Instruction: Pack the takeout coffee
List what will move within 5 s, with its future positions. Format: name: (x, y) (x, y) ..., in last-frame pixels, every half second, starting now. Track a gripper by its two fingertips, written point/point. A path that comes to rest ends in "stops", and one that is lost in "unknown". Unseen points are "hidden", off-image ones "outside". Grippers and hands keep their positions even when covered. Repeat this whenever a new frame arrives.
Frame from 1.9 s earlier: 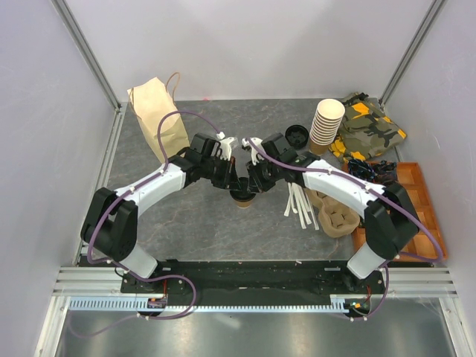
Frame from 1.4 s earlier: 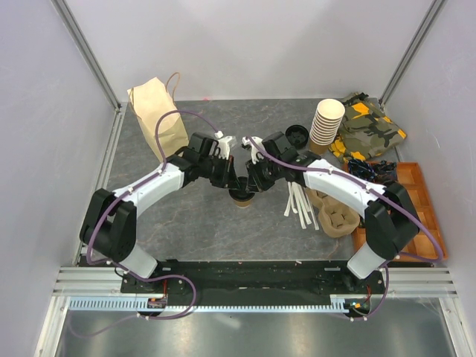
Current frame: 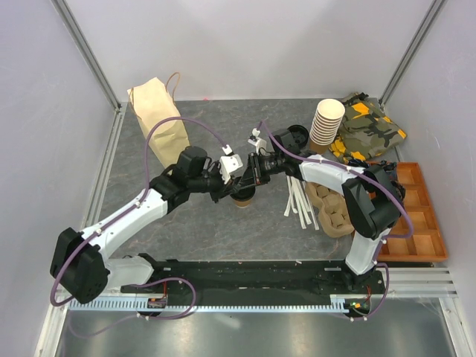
coffee cup with black lid: (241, 190) (241, 190) (241, 190) (241, 190) (241, 190) (241, 190) (241, 190) (241, 190) (241, 189) (247, 168) (249, 149)
robot's left gripper: (238, 189)/(238, 189) (244, 194)/(244, 194) (244, 188)/(244, 188) (246, 196)/(246, 196) (244, 192)/(245, 196) (226, 163)/(238, 176) (225, 188)/(236, 201) (221, 211)/(229, 217) (231, 198)/(238, 203) (239, 180)/(246, 184) (240, 162)/(248, 165)
robot's right gripper: (238, 187)/(239, 187) (238, 187)/(239, 187) (238, 187)/(239, 187) (238, 188)/(239, 188) (237, 186)/(238, 186) (235, 169)/(239, 169) (263, 171)/(273, 167) (262, 206)/(267, 204) (252, 202)/(256, 202) (252, 183)/(257, 184) (255, 159)/(260, 160)

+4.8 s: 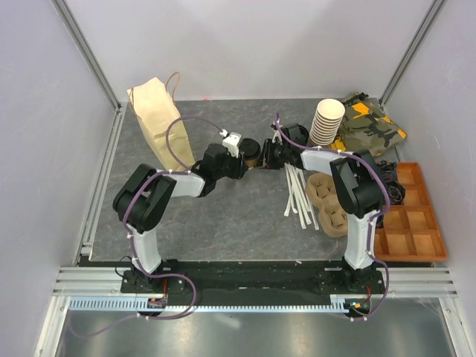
coffee cup with black lid: (250, 152) (248, 144) (248, 140) (248, 140) (249, 137) (251, 131) (248, 125) stops
robot's left gripper: (241, 164)/(248, 167) (244, 155)/(252, 156) (240, 160)/(249, 161) (237, 161)/(246, 163) (242, 147)/(247, 148) (244, 141)/(247, 142) (242, 143)/(252, 146) (230, 136)/(244, 147) (205, 161)/(217, 180) (208, 175)/(218, 194) (210, 177)/(219, 195)
robot's right gripper: (255, 166)/(260, 167) (256, 152)/(261, 153) (255, 149)/(260, 151) (256, 151)/(261, 153) (255, 150)/(260, 152) (252, 140)/(257, 142) (251, 137)/(257, 140) (252, 126)/(262, 126) (280, 168)/(296, 157) (348, 200)/(361, 191) (349, 206)/(358, 201)

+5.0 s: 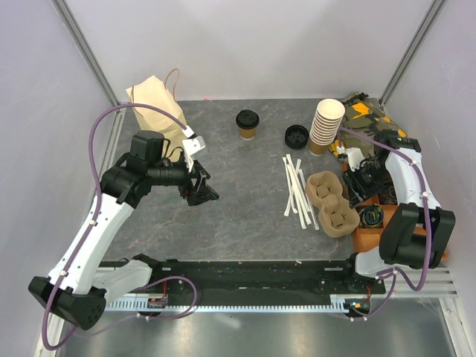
robot's left gripper: (210, 177)/(219, 195) (212, 177)/(220, 195) (212, 177)/(221, 195) (212, 177)/(221, 195) (212, 177)/(221, 195) (212, 177)/(221, 195) (216, 178)/(223, 194) (272, 194)/(280, 203) (301, 197)/(311, 198) (313, 208)/(322, 206) (316, 206)/(324, 204)
robot's right gripper: (350, 206)/(358, 201) (344, 203)/(352, 198) (344, 201)/(349, 198) (344, 200)/(347, 197) (343, 202)/(346, 199) (345, 201)/(345, 201) (344, 195)/(344, 195) stops

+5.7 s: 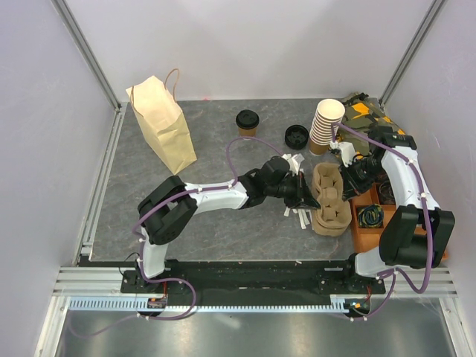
cardboard cup carrier: (332, 195) (334, 193) (336, 188) (334, 183) (300, 184) (266, 186) (260, 198) (259, 212) (256, 216) stops
robot's left gripper: (320, 207)/(320, 207) (324, 205)/(324, 205) (330, 200)/(330, 200) (323, 192)/(323, 192) (288, 185)/(288, 185) (250, 194)/(250, 194) (247, 203)/(247, 203) (242, 219)/(242, 219) (233, 209)/(238, 212) (210, 160)/(224, 177) (169, 108)/(189, 122)
robot's right gripper: (343, 198)/(343, 198) (341, 200)/(351, 193) (343, 192)/(353, 185) (348, 175)/(361, 170) (331, 183)/(340, 176) (317, 204)/(322, 200) (319, 203)/(326, 197) (303, 194)/(313, 182) (282, 195)/(292, 181) (273, 183)/(285, 169) (268, 174)/(281, 160)

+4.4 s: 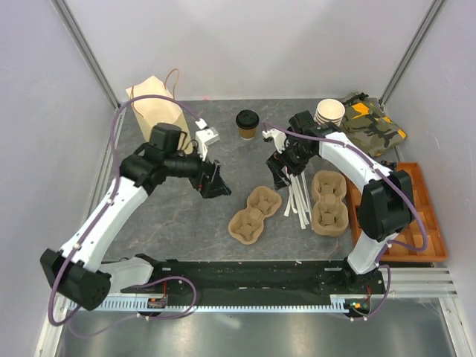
paper bag with handles: (162, 124) (162, 124) (162, 124) (172, 131) (188, 137) stops
robot's left gripper: (219, 175)/(231, 191) (172, 110)/(193, 124) (170, 118)/(183, 128) (186, 124)/(186, 124) (212, 129)/(212, 129) (211, 118)/(223, 135) (259, 179)/(253, 203) (284, 191)/(276, 205) (280, 188)/(273, 201) (275, 189)/(269, 199) (271, 194)/(269, 196)
robot's right gripper: (276, 188)/(288, 174) (269, 177)/(281, 163) (268, 172)/(281, 158) (268, 170)/(281, 157) (268, 170)/(281, 157) (270, 169)/(284, 156) (285, 160)/(301, 149) (304, 140)/(323, 131) stops

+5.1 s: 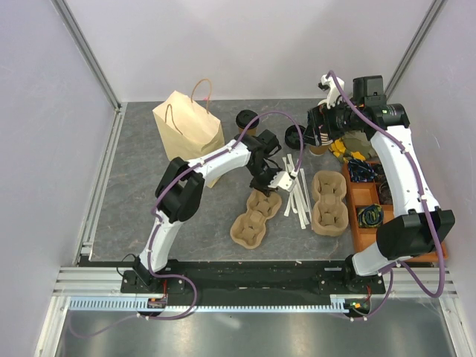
paper bag with handles: (191, 138) (191, 138) (191, 138) (191, 138) (191, 143) (205, 150) (227, 164) (234, 167) (234, 167) (234, 167) (230, 170)
cardboard cup carrier: (256, 218) (251, 208) (224, 172) (188, 114) (180, 95) (174, 85) (176, 88) (178, 90) (185, 96) (187, 105) (193, 110)
robot's left gripper: (271, 195)/(269, 197) (254, 183)/(253, 184) (198, 150)/(199, 151) (151, 106)/(152, 106) (141, 90)/(142, 90) (135, 82)/(135, 83) (141, 87)/(141, 87) (142, 89)/(143, 89) (150, 94)/(151, 93) (154, 100)/(154, 100) (160, 100)/(160, 100)
robot's right gripper: (302, 140)/(320, 130) (288, 120)/(306, 108) (233, 104)/(247, 89) (204, 118)/(215, 105) (215, 125)/(217, 123) (233, 129)/(233, 129) (258, 158)/(258, 158) (250, 157)/(268, 152) (263, 112)/(286, 95) (241, 125)/(253, 105) (245, 135)/(246, 133)

